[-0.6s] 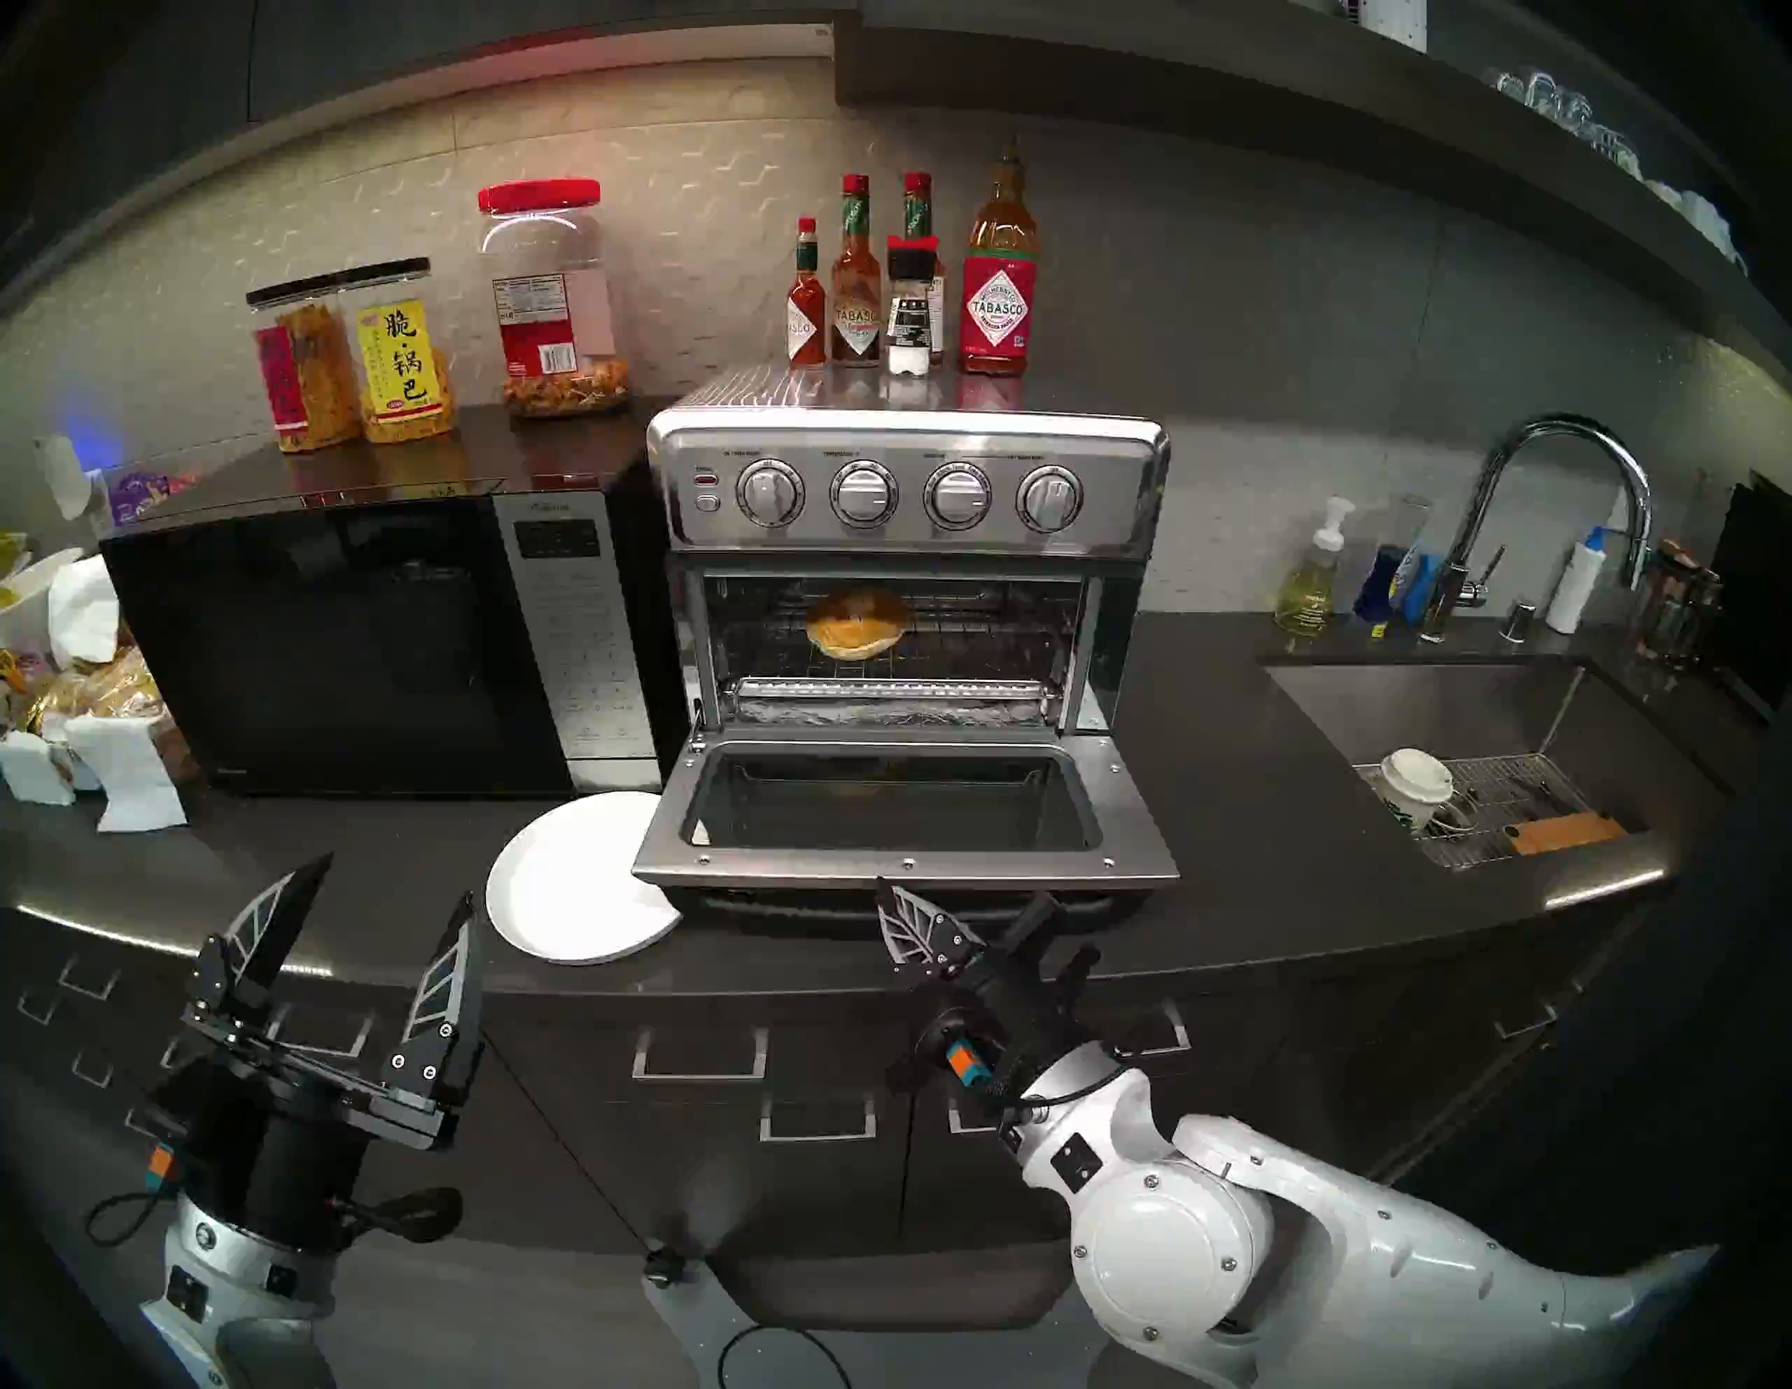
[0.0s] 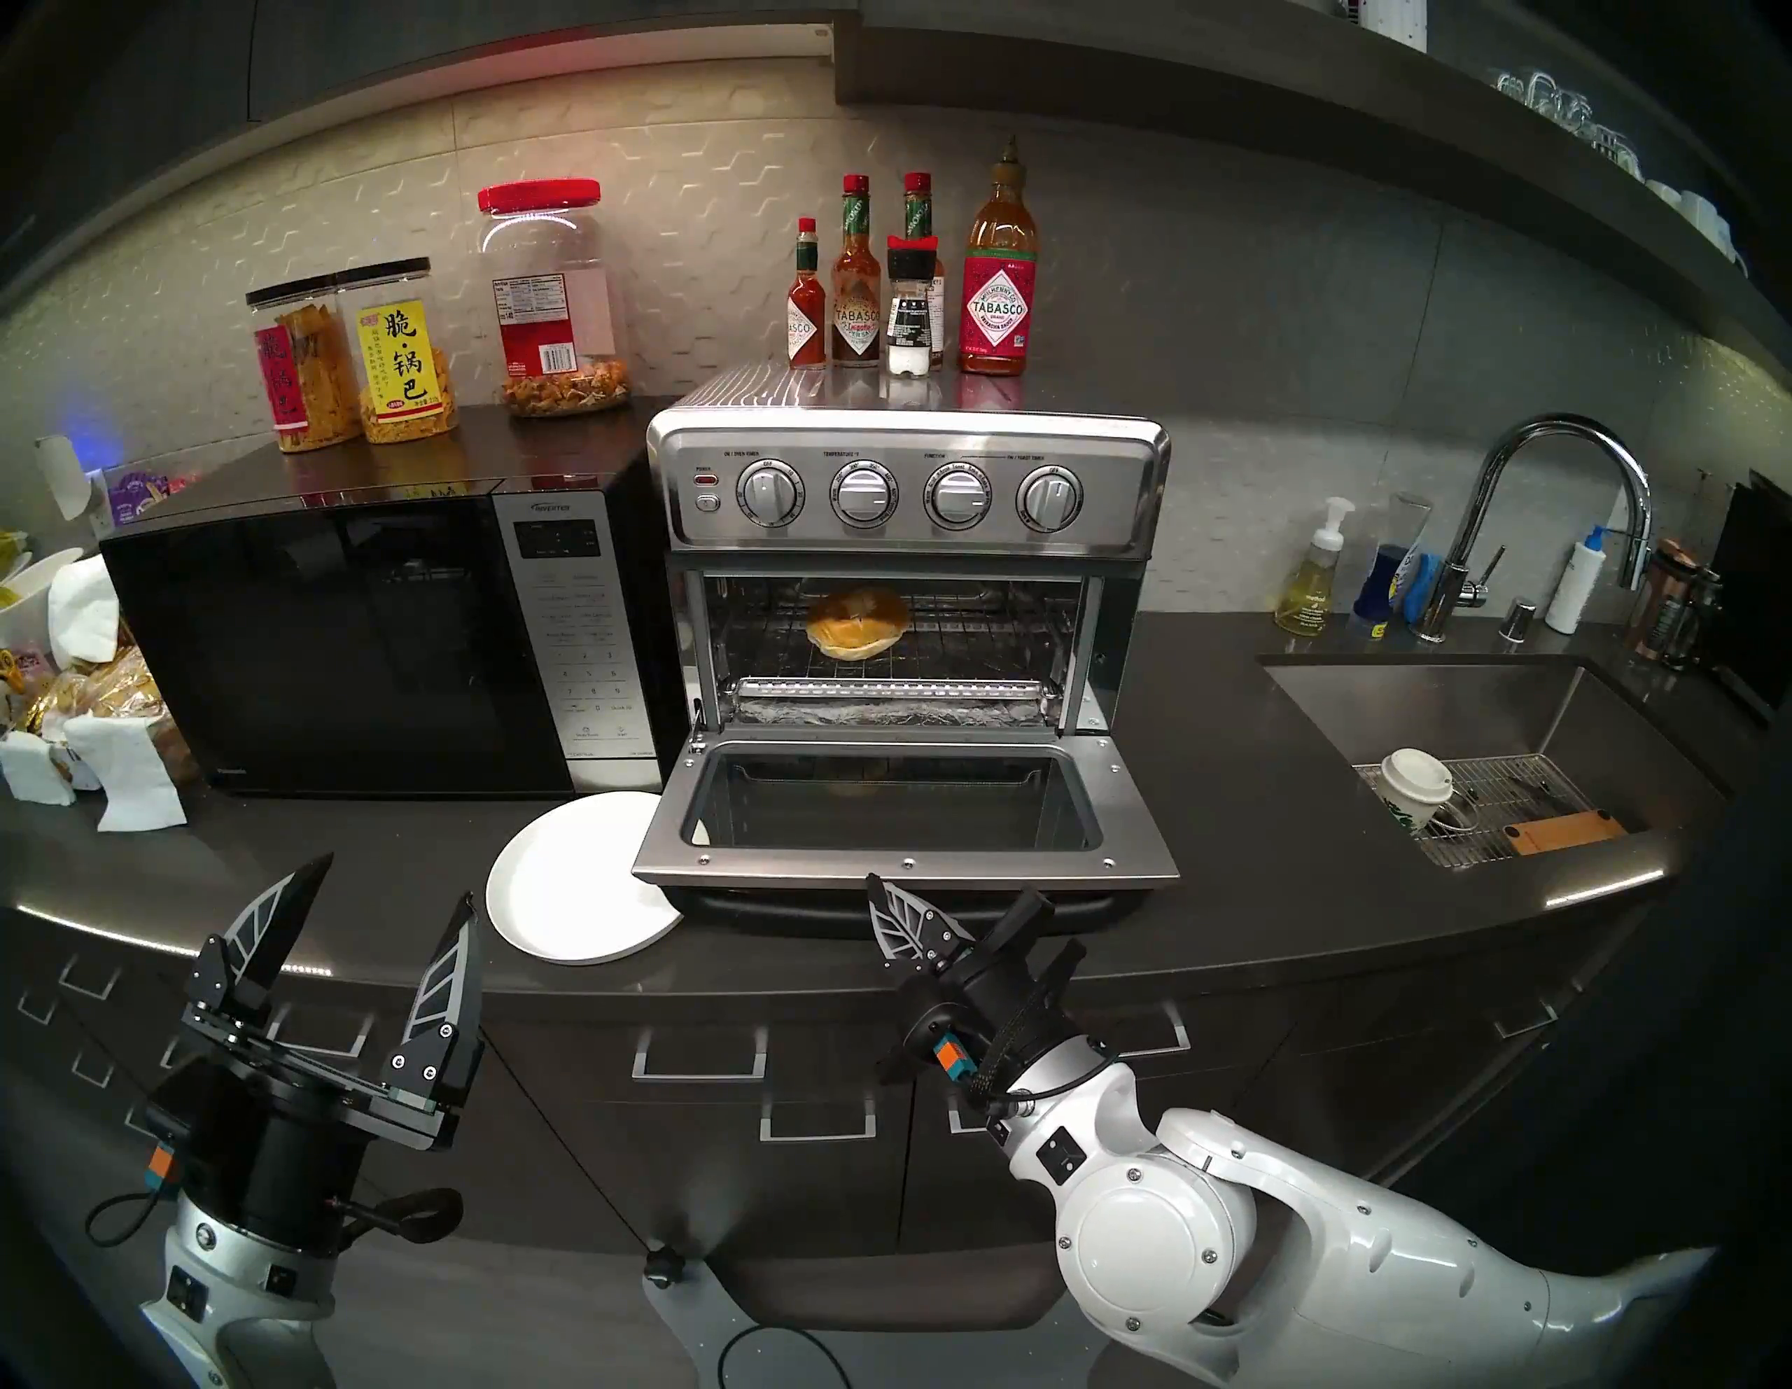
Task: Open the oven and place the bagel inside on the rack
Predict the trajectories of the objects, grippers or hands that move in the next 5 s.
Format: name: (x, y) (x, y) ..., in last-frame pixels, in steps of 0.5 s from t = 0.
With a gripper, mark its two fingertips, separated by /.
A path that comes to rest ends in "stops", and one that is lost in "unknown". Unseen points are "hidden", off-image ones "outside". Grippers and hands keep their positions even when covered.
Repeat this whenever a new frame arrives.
toaster oven door: (902, 812) (902, 812) (902, 812) (902, 812) (901, 810) (899, 792) (899, 746) (899, 700) (899, 663) stops
robot's right gripper: (881, 883)/(878, 886) (890, 898)/(888, 901) (891, 903)/(888, 906) (892, 905)/(889, 908) (889, 883)/(887, 886) (869, 856)/(867, 859) (862, 767)/(860, 770) (855, 680)/(853, 683) (874, 563)/(872, 566) (851, 506)/(849, 509) (929, 429)/(926, 433)

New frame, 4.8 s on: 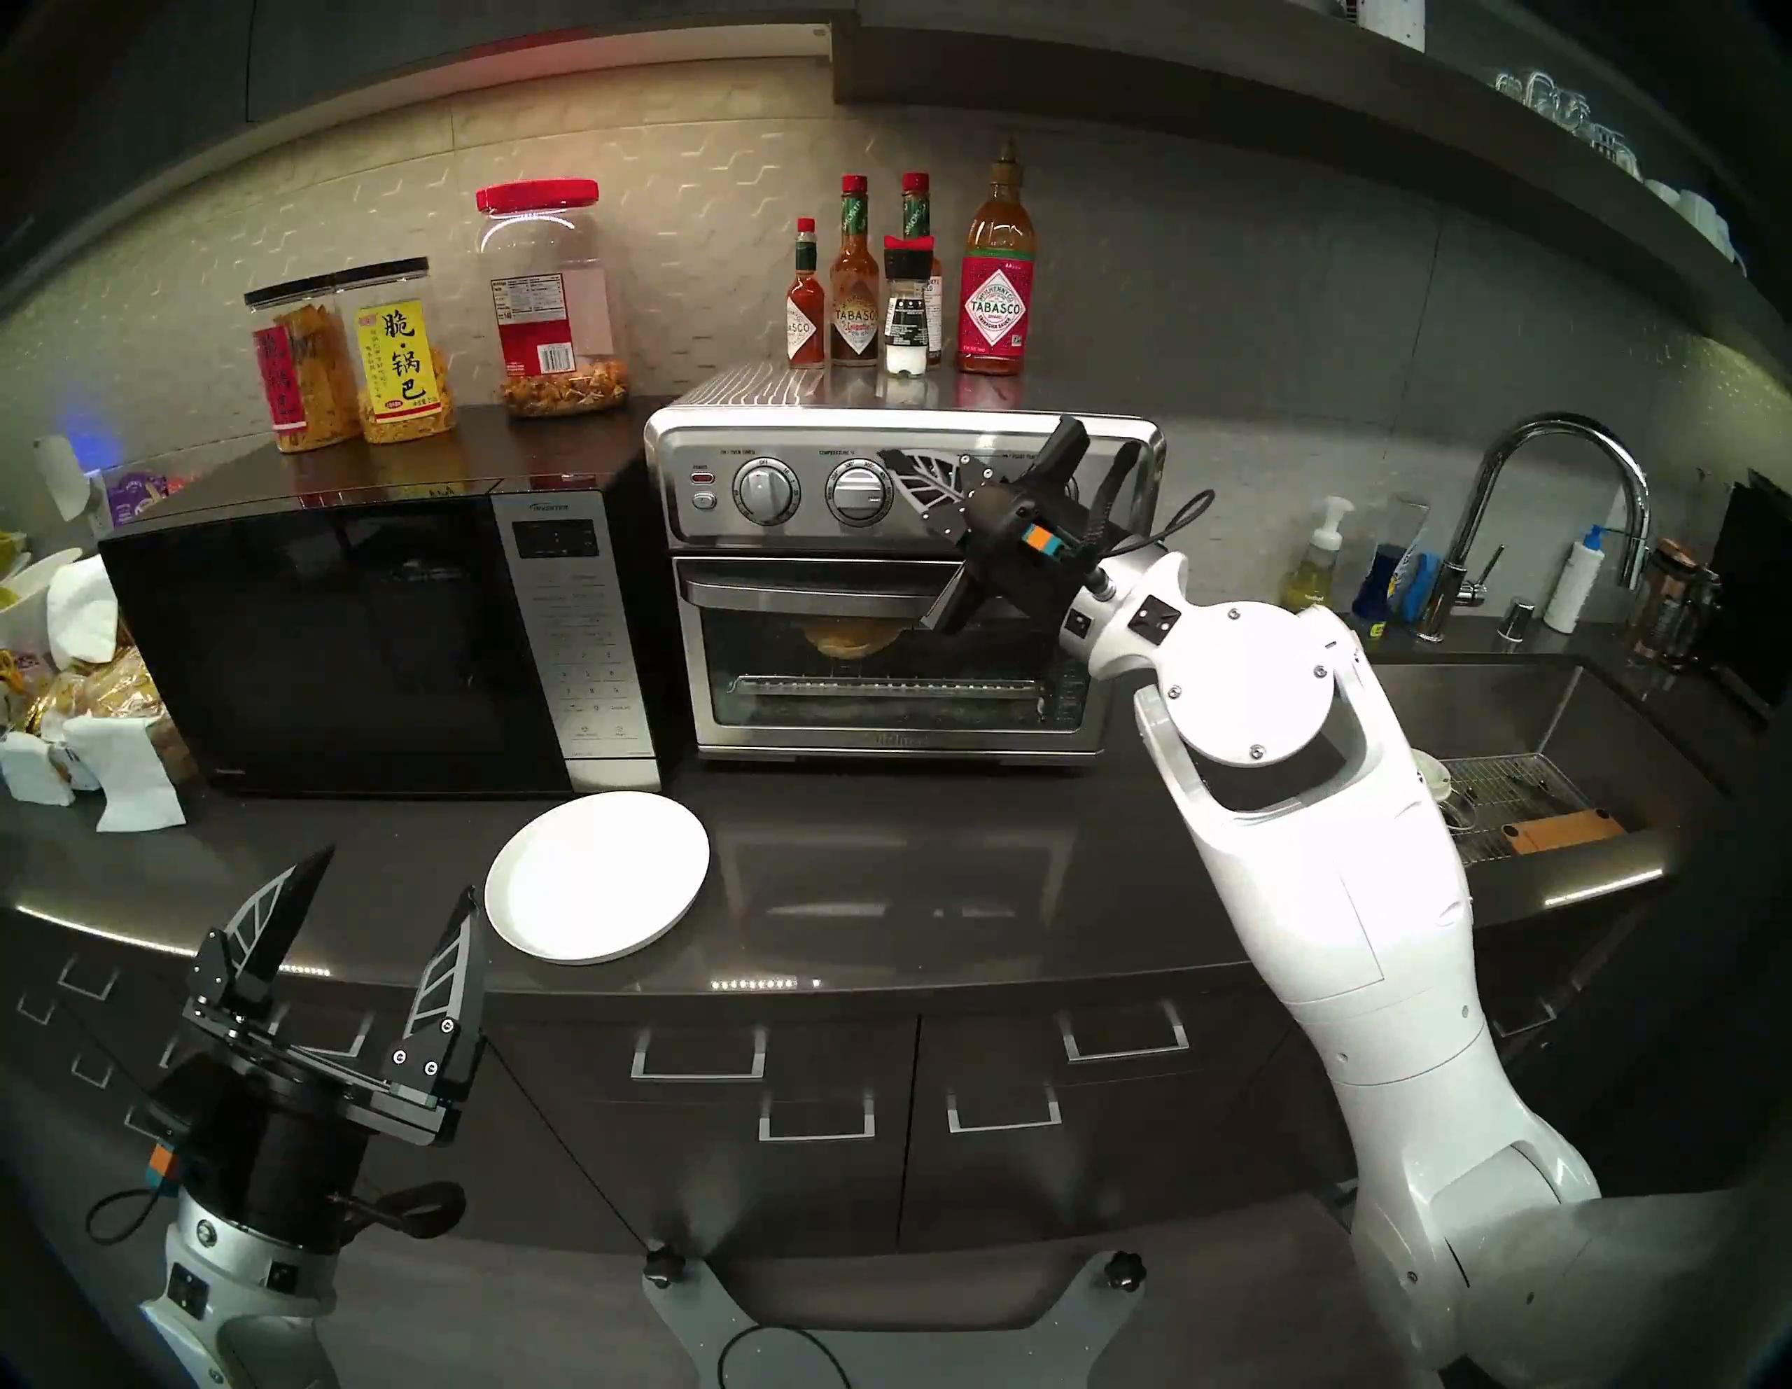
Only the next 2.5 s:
robot's right gripper: (895, 455)/(892, 458) (992, 419)/(989, 422) (1150, 463)/(1147, 465) (1269, 516)/(1265, 518) (1178, 606)/(1175, 609) (1175, 624)/(1171, 626)

